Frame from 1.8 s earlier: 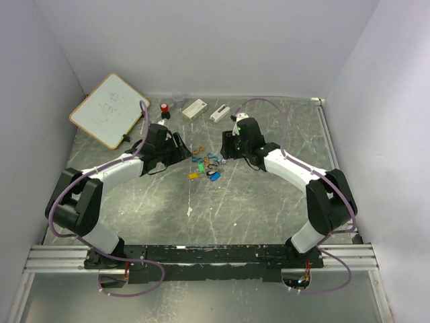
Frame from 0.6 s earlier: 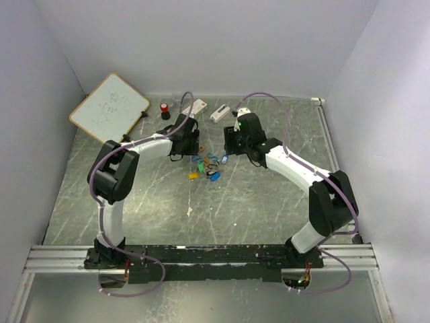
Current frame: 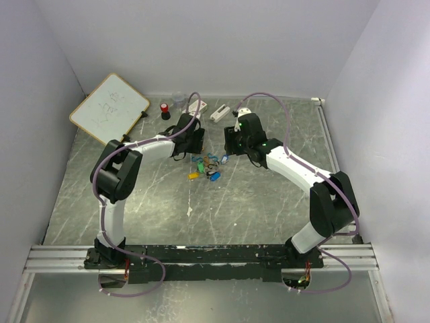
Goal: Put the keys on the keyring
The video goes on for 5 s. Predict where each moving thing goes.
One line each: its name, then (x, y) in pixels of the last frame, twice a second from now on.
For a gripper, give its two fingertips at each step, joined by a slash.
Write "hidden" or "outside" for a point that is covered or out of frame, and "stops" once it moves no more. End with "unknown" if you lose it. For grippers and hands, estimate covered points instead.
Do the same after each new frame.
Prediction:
robot's left gripper: (188, 146)/(201, 149) (190, 149)/(202, 152) (191, 149)/(202, 153) (193, 149)/(204, 153) (196, 149)/(202, 151) (196, 149)/(201, 151) (198, 150)/(198, 150) (196, 152)/(196, 152) (195, 142)/(195, 142) (193, 146)/(193, 146) (192, 147)/(192, 147)
robot's right gripper: (225, 147)/(237, 145) (226, 148)/(237, 145) (226, 148)/(238, 145) (227, 148)/(239, 146) (228, 149)/(240, 146) (228, 149)/(240, 147) (228, 149)/(240, 147) (227, 154)/(238, 152) (224, 163)/(234, 160) (221, 164)/(231, 162) (220, 162)/(227, 161)

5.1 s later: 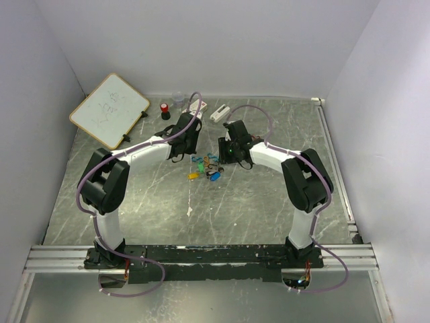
robot's right gripper: (219, 161)/(226, 160) (219, 162)/(226, 161) (217, 156)/(226, 156) (223, 155)/(232, 155) (220, 158)/(230, 157) (223, 161)/(234, 160) (229, 162)/(240, 161) (227, 161)/(236, 160) (231, 162)/(237, 162) (231, 163)/(236, 164) (235, 161)/(239, 162)

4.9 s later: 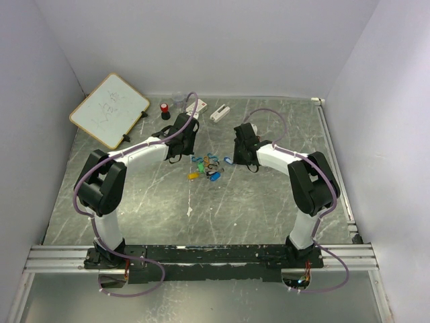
orange S-shaped carabiner keyring: hidden hidden hidden hidden hidden hidden hidden (202, 135) (208, 138) (212, 141) (212, 142)
key with blue tag: (229, 161) (229, 161) (229, 161) (229, 161) (229, 161) (229, 160) (230, 154) (225, 151) (218, 151) stops
robot's left gripper: (189, 149)/(189, 149) (189, 149)/(189, 149) (189, 148)/(189, 148) (188, 148)/(188, 148) (188, 148)/(188, 148) (188, 148)/(188, 148) (192, 145)/(192, 145) (203, 138)/(203, 138) (208, 143)/(208, 143) (212, 145)/(212, 145) (213, 146)/(213, 146)
robot's right gripper: (235, 161)/(239, 162) (234, 161)/(238, 162) (233, 161)/(236, 162) (233, 161)/(236, 162) (233, 162)/(236, 162) (234, 163)/(235, 163) (236, 149)/(237, 149) (225, 146)/(225, 145) (217, 147)/(217, 146) stops

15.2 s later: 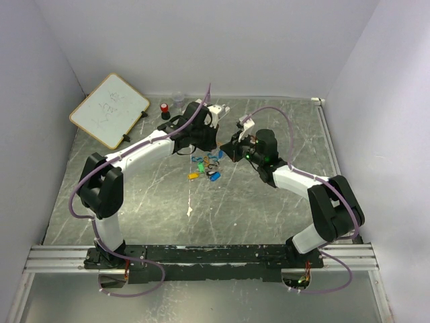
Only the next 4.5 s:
orange S-shaped carabiner keyring: (218, 144) (218, 147) (220, 149) (223, 148) hidden hidden hidden hidden hidden (287, 143)
key with blue tag: (220, 153) (221, 153) (223, 153) (229, 150) (242, 149) (261, 151) hidden hidden hidden (290, 150)
robot's left gripper: (216, 147)/(216, 147) (216, 151)/(216, 151) (218, 152)/(218, 152) (212, 150)/(223, 156) (193, 142)/(210, 145) (192, 145)/(209, 147) (191, 145)/(210, 147) (191, 146)/(210, 147) (190, 153)/(206, 155) (191, 163)/(204, 165)
robot's right gripper: (221, 147)/(221, 146) (222, 147)/(223, 147) (224, 146)/(225, 146) (229, 143)/(229, 143) (242, 141)/(243, 141) (265, 149)/(265, 149) (280, 136)/(285, 138) (266, 137)/(280, 141) (227, 155)/(237, 154) (227, 156)/(237, 154)

